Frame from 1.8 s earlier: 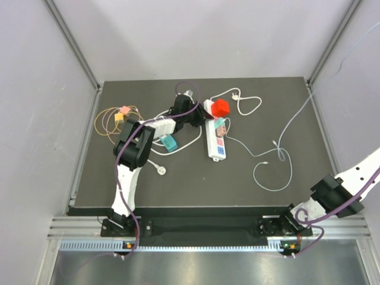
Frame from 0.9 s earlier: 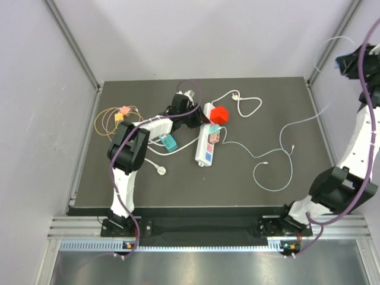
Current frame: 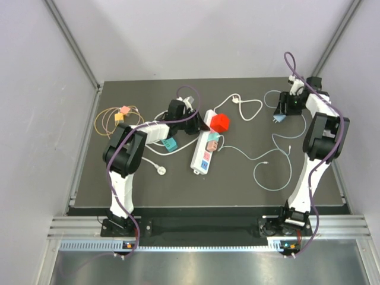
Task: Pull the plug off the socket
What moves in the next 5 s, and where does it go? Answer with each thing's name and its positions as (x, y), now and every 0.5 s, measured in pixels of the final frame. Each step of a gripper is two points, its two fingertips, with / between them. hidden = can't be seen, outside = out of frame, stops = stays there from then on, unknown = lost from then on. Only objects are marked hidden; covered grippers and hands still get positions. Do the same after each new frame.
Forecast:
robot's right gripper: (274, 114)/(284, 115) (281, 108)/(300, 103) (267, 146)/(278, 142) (269, 146)/(269, 146) (287, 109)/(287, 109) (274, 115)/(274, 115) (274, 127)/(274, 127) (296, 99)/(296, 99) (279, 116)/(286, 115) (273, 107)/(290, 98) (224, 144)/(229, 137)

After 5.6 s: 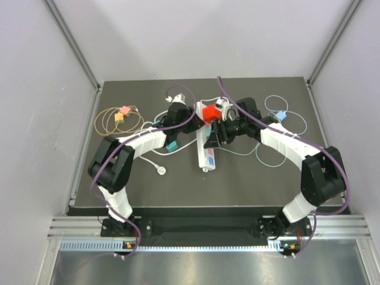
white power strip: (205, 136) (203, 134) (203, 134) (203, 135) (205, 135) (208, 138) (210, 141) (211, 141) (211, 140) (208, 142) (206, 144)
pink plug adapter: (211, 141) (211, 138) (212, 138) (213, 137) (214, 137) (217, 139) (217, 141) (218, 141) (222, 140) (233, 134) (278, 122)
teal charger with cable: (210, 131) (209, 128) (209, 128) (208, 128) (210, 128) (212, 131) (213, 133) (214, 134) (215, 133) (212, 136) (213, 138)
robot's left gripper: (198, 125)/(204, 123) (194, 122)/(199, 119) (194, 125)/(199, 122) (195, 125)/(200, 122) (197, 126)/(201, 123) (200, 130)/(204, 127) (201, 133)/(206, 128) (204, 135)/(207, 131) stops
robot's right gripper: (204, 147)/(212, 142) (207, 142)/(218, 137) (209, 142)/(221, 136) (208, 139)/(214, 137) (212, 138)/(215, 137) (214, 140)/(217, 139) (215, 141)/(218, 141) (216, 142)/(219, 141) (220, 140)/(222, 140) (224, 139)/(225, 138) (287, 122)/(291, 122)

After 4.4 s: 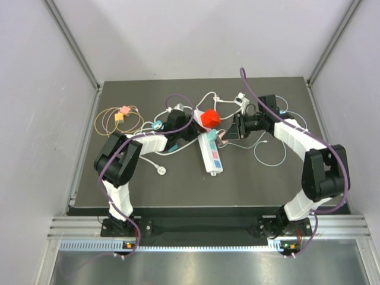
white power strip: (208, 142) (206, 144) (207, 144) (207, 143) (207, 143) (207, 144) (207, 142) (208, 141) (208, 139) (210, 136) (213, 135)
red cube adapter: (210, 119) (213, 121) (216, 121) (217, 121) (216, 121) (216, 121) (214, 119) (213, 117) (212, 115) (215, 111) (217, 111)
pink plug adapter: (223, 138) (272, 122) (300, 123) (289, 124) hidden hidden hidden hidden (287, 125) (287, 125) hidden
teal charger with cable: (212, 135) (213, 138) (214, 138) (214, 138) (214, 138) (214, 138) (214, 137) (214, 135) (214, 132) (218, 130) (224, 131)
robot's left gripper: (201, 134)/(206, 131) (202, 135)/(207, 132) (204, 134)/(208, 132) (204, 134)/(209, 132) (205, 134)/(209, 132) (204, 134)/(209, 132) (204, 133)/(208, 130) (204, 131)/(208, 128) (202, 130)/(206, 128) (205, 127)/(210, 125) (209, 127)/(213, 125)
robot's right gripper: (223, 138)/(224, 137) (271, 124)/(274, 123) (299, 123)/(303, 123) (285, 122)/(292, 122) (284, 109)/(301, 104) (225, 138)/(233, 130) (209, 136)/(220, 135) (211, 136)/(215, 136) (212, 135)/(215, 135) (218, 133)/(221, 133) (224, 133)/(227, 133)

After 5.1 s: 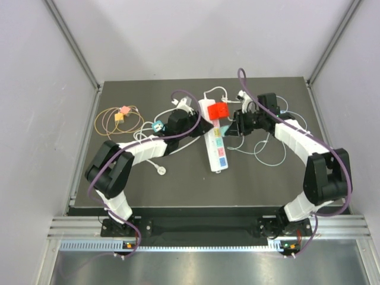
white power strip: (213, 135) (200, 139) (199, 140) (200, 142) (201, 143) (202, 143) (205, 144) (207, 146) (208, 150) (208, 154) (209, 153)
red cube adapter: (218, 111) (207, 116) (208, 118) (211, 120) (213, 121) (214, 122) (217, 122) (220, 124) (223, 129) (224, 133) (223, 132)
teal charger with cable: (226, 131) (244, 117) (298, 84) (299, 103) (292, 113) (289, 117) (291, 118) hidden hidden (292, 119) (292, 119)
robot's left gripper: (207, 127)/(212, 125) (195, 130)/(200, 128) (195, 131)/(201, 130) (198, 132)/(203, 131) (199, 133)/(204, 132) (200, 134)/(205, 133) (202, 135)/(207, 134) (208, 135)/(212, 134) (209, 140)/(213, 139) (209, 143)/(213, 143) (209, 143)/(213, 143)
robot's right gripper: (226, 133)/(229, 132) (235, 127)/(238, 125) (303, 83)/(308, 81) (297, 109)/(301, 108) (288, 122)/(291, 122) (285, 122)/(294, 122) (292, 116)/(308, 113) (274, 127)/(286, 115) (236, 142)/(241, 120) (224, 143)/(227, 121) (221, 141)/(223, 121)

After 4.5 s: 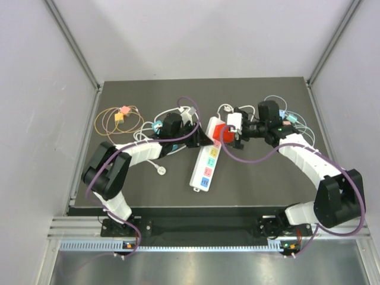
white power strip: (208, 154) (209, 153) (210, 153) (211, 151) (213, 149) (208, 151) (209, 152) (218, 149) (222, 149) stops
red cube adapter: (224, 133) (223, 132) (222, 131) (224, 130) (228, 126) (232, 121) (252, 117) (280, 121) (288, 137) (280, 142) (275, 137)
robot's left gripper: (209, 143)/(213, 143) (209, 143)/(213, 143) (209, 142)/(213, 142) (209, 142)/(213, 141) (212, 138)/(216, 137) (205, 141)/(209, 140) (206, 144)/(210, 142) (217, 139)/(221, 136) (213, 137)/(226, 133) (193, 125)/(209, 127) (166, 131)/(184, 132)
robot's right gripper: (224, 143)/(227, 121) (221, 141)/(223, 121) (220, 138)/(222, 125) (222, 139)/(226, 126) (228, 133)/(231, 121) (231, 131)/(237, 119) (247, 121)/(256, 111) (278, 125)/(290, 119) (290, 140)/(301, 136) (276, 146)/(284, 141) (272, 140)/(280, 133)

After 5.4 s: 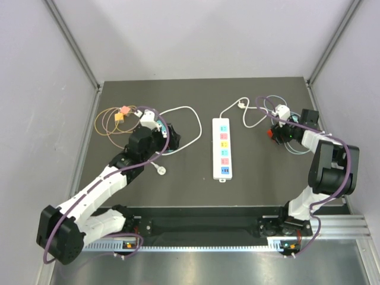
red cube adapter: (275, 134) (276, 137) (277, 137) (277, 137) (278, 138) (282, 142) stops
robot's left gripper: (161, 136)/(180, 136) (158, 142)/(177, 142) (156, 143)/(175, 142) (156, 145)/(174, 144) (156, 147)/(174, 145) (155, 148)/(174, 146) (155, 148)/(173, 146) (145, 141)/(165, 138) (115, 137)/(136, 130) (111, 142)/(133, 136) (112, 141)/(133, 136)
robot's right gripper: (273, 137)/(281, 130) (272, 142)/(284, 132) (274, 135)/(289, 123) (273, 132)/(288, 121) (275, 129)/(279, 128) (277, 134)/(280, 133) (278, 133)/(281, 131) (272, 128)/(291, 117) (283, 122)/(306, 118) (291, 119)/(315, 120) (295, 121)/(319, 126)

